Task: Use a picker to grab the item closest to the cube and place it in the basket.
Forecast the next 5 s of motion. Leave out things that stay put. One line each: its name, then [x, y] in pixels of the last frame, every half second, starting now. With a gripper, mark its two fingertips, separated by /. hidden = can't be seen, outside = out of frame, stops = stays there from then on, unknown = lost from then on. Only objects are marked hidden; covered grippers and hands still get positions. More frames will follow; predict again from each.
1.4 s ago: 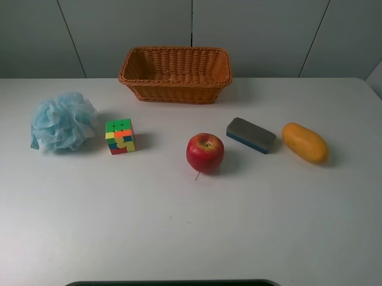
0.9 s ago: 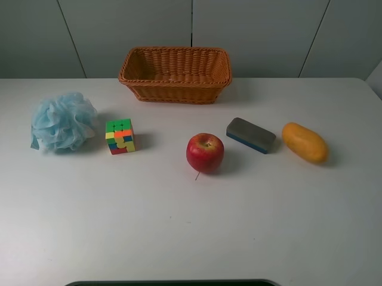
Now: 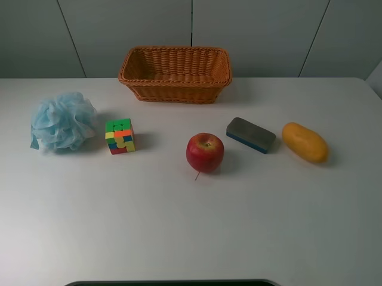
blue bath pouf: [64, 122] [64, 124] [64, 125] [64, 103] [63, 65] [87, 54] [129, 60] [170, 66] stops
black robot gripper: outside outside [81, 127]/[85, 121] [76, 99]/[81, 94] [68, 53]/[74, 48] [91, 39]/[97, 35] [134, 48]/[139, 43] [178, 56]/[182, 51] [178, 49]/[183, 45] outside outside

